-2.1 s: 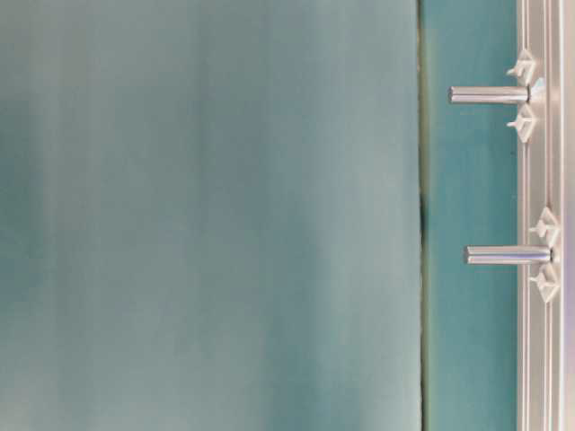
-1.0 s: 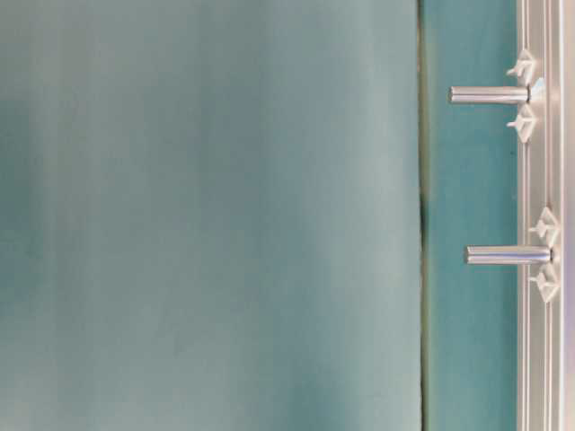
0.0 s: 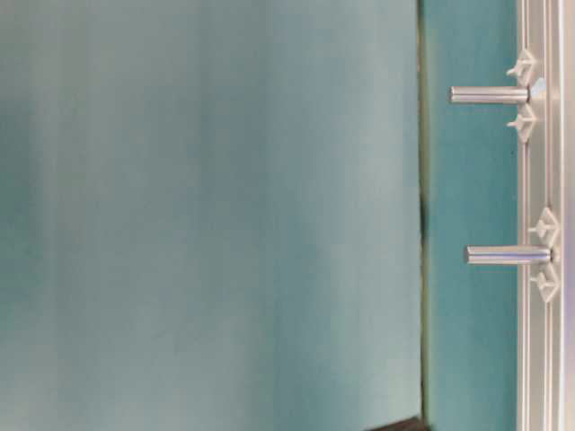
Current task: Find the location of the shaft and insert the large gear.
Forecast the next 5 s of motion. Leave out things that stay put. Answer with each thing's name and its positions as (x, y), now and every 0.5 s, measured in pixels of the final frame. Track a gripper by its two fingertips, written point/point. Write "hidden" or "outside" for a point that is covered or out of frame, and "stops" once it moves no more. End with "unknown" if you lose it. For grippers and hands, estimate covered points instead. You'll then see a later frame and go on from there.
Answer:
robot's left gripper: (408, 429)/outside (503, 374)/(506, 377) (573, 336)/outside outside outside outside outside outside outside outside outside

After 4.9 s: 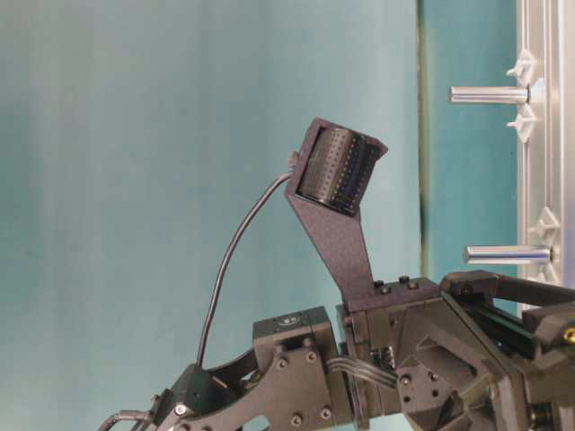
large blue gear: hidden hidden hidden hidden (547, 295) (397, 224) (361, 173) (356, 136) (394, 117) (433, 99) (454, 89)
robot's left gripper: outside outside outside outside (481, 265)/(537, 297) (346, 205)/(368, 222) (292, 161)/(305, 170) (314, 111)/(333, 112) (363, 80)/(389, 78) (410, 79)/(443, 77) (402, 88)/(433, 86)

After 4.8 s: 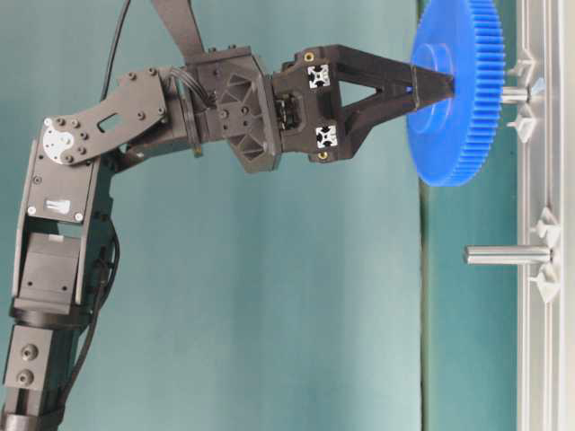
large blue gear: (456, 88) (452, 90) (448, 92) (451, 90) (448, 91) (448, 89) (448, 91) (445, 93) (482, 92) (510, 92) (510, 92)
robot's left gripper: (409, 82)/(441, 79) (401, 91)/(431, 88) (404, 89)/(434, 85) (416, 92)/(449, 87) (407, 95)/(437, 87) (405, 91)/(436, 82) (404, 90)/(440, 78) (397, 89)/(431, 76) (372, 92)/(402, 78) (373, 91)/(403, 77) (373, 90)/(403, 72)

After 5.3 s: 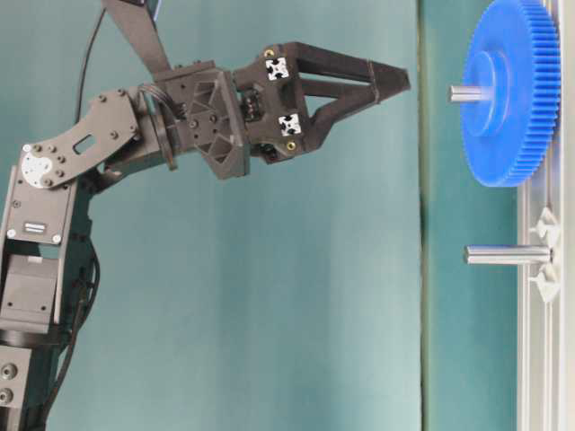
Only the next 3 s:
robot's left gripper: (367, 84)/(399, 64) (306, 81)/(326, 61) (289, 80)/(305, 59) (271, 81)/(285, 61) (268, 82)/(280, 63) (272, 87)/(286, 69) (278, 94)/(292, 76)

